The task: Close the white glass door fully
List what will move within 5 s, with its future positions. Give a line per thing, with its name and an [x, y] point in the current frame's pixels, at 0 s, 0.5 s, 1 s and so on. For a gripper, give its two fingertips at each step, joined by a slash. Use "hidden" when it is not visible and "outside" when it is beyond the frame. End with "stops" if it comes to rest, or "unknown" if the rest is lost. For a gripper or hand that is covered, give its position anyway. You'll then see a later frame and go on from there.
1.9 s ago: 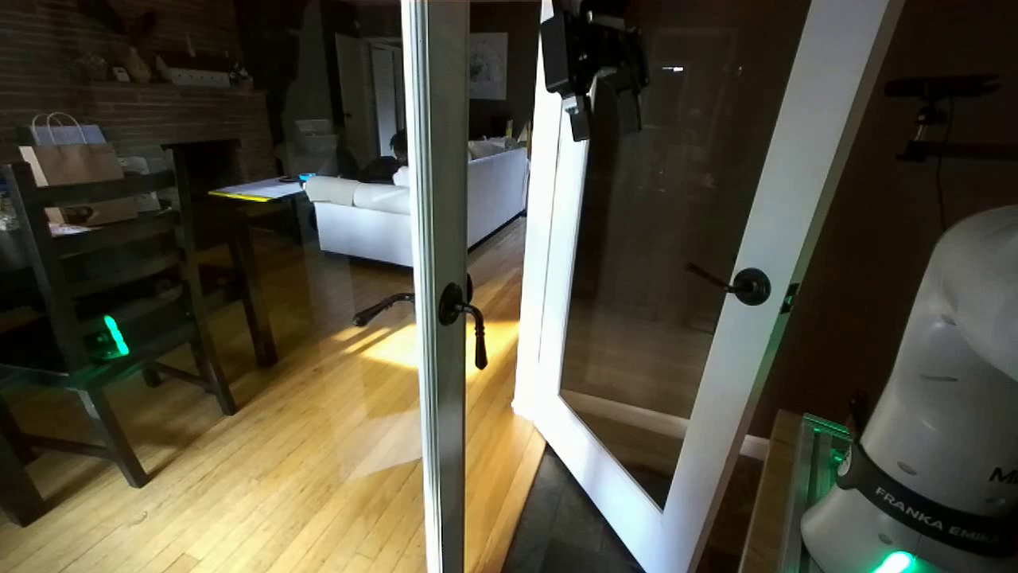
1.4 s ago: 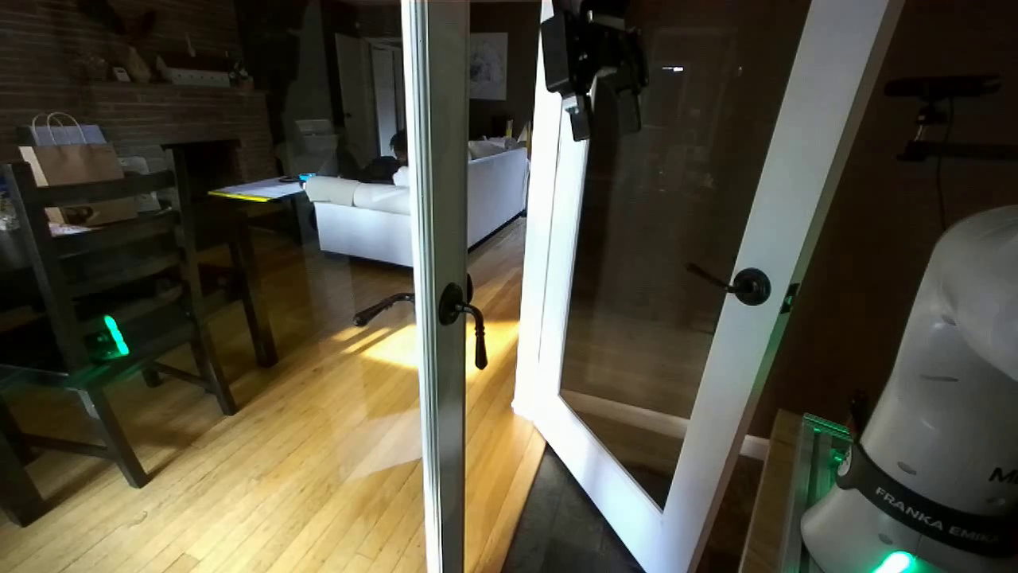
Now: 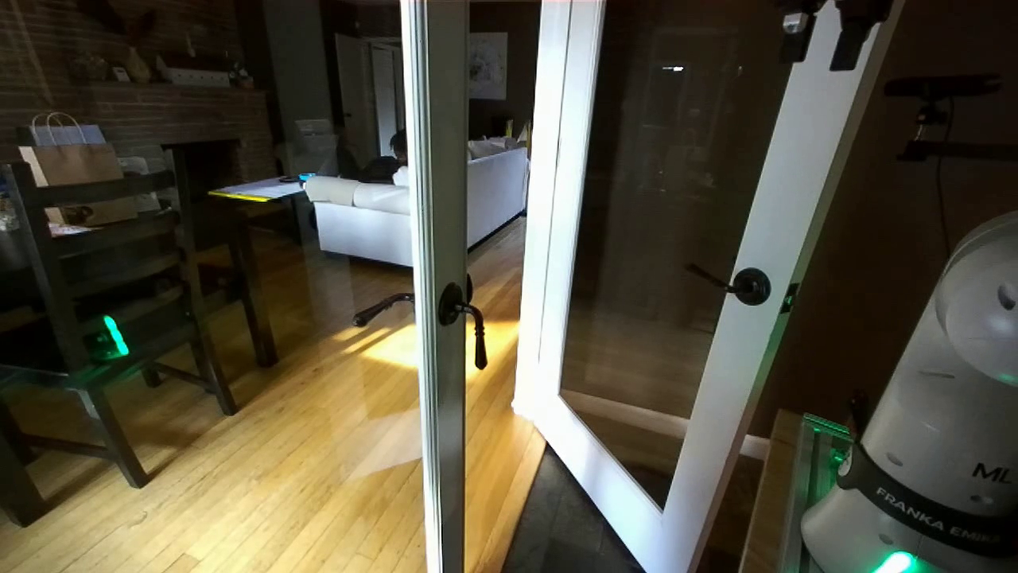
gripper: [837, 70]/[788, 64] [916, 42]/[857, 42] [945, 30]/[890, 40] [906, 30]/[865, 39] [904, 30]/[864, 39] [904, 30]/[864, 39] [911, 33]/[871, 41] [965, 46]/[927, 44] [951, 34]/[918, 32] [924, 16]/[891, 14] [896, 18]/[868, 17]

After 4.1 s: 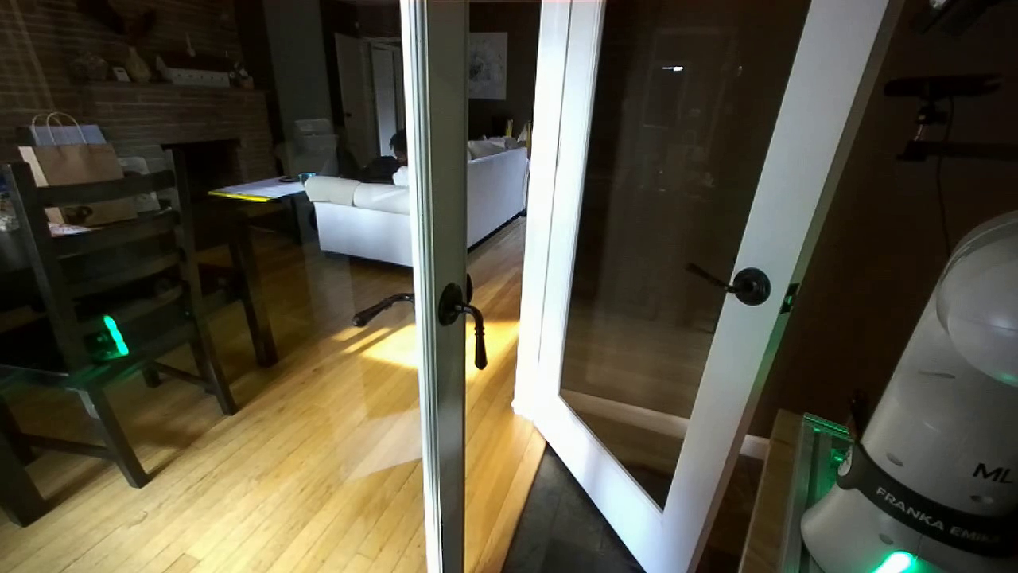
white glass door: [682, 251] [681, 251] [680, 251] [678, 251] [665, 253] [643, 255] [622, 256] [611, 256] stops
gripper: [948, 31]/[915, 29] [920, 15]/[887, 13] [893, 19]/[867, 19] [879, 19]/[863, 17] [854, 11]/[851, 6] [810, 6]/outside outside outside [770, 60]/[789, 37] [779, 96]/[791, 92] [737, 92]/[738, 92]

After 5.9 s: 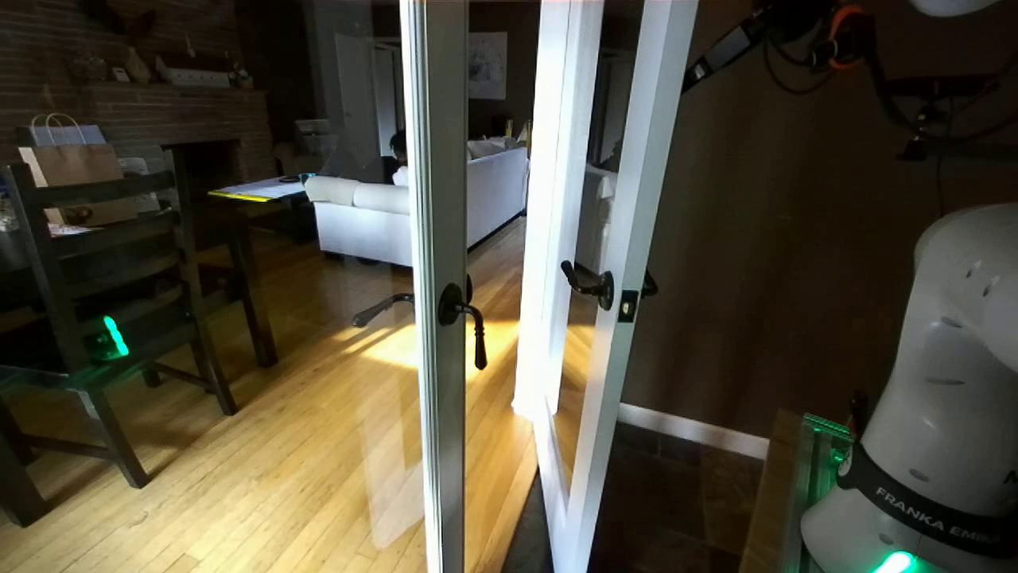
white glass door: [595, 258] [573, 257] [552, 255] [532, 254] [521, 251] [520, 251] [519, 251] [512, 249] stops
gripper: [673, 92]/[674, 92] [624, 77]/[624, 77] [578, 50]/[578, 50] [537, 45]/[537, 45] [514, 40]/[514, 40] [514, 40]/[514, 40] [514, 40]/[513, 40] [496, 40]/[496, 39] [475, 40]/[474, 40] [476, 41]/[476, 40] [522, 96]/[513, 89]

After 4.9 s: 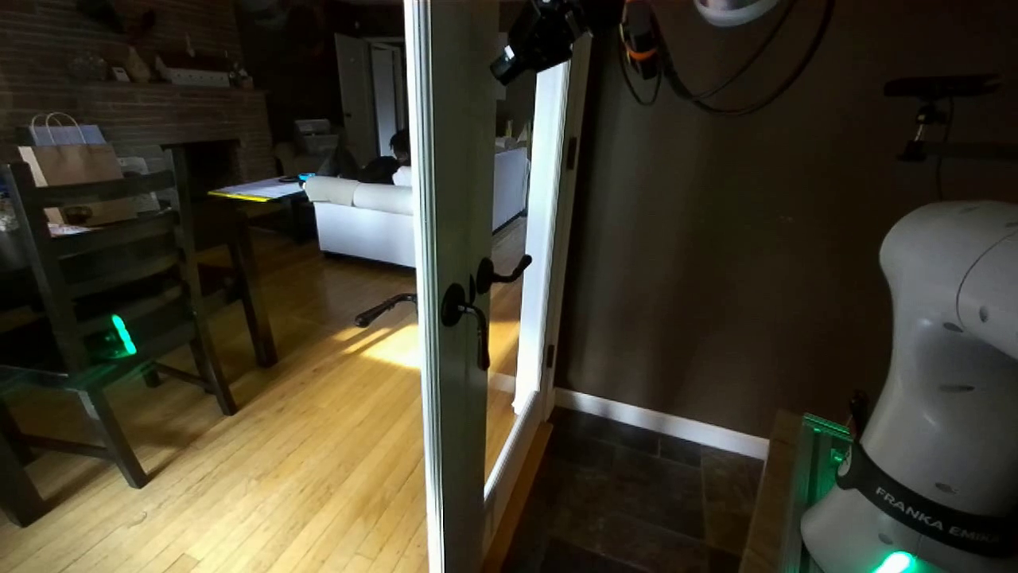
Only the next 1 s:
gripper: [501, 79]/[495, 74] [589, 132]/[574, 124] [615, 144]/[583, 138]

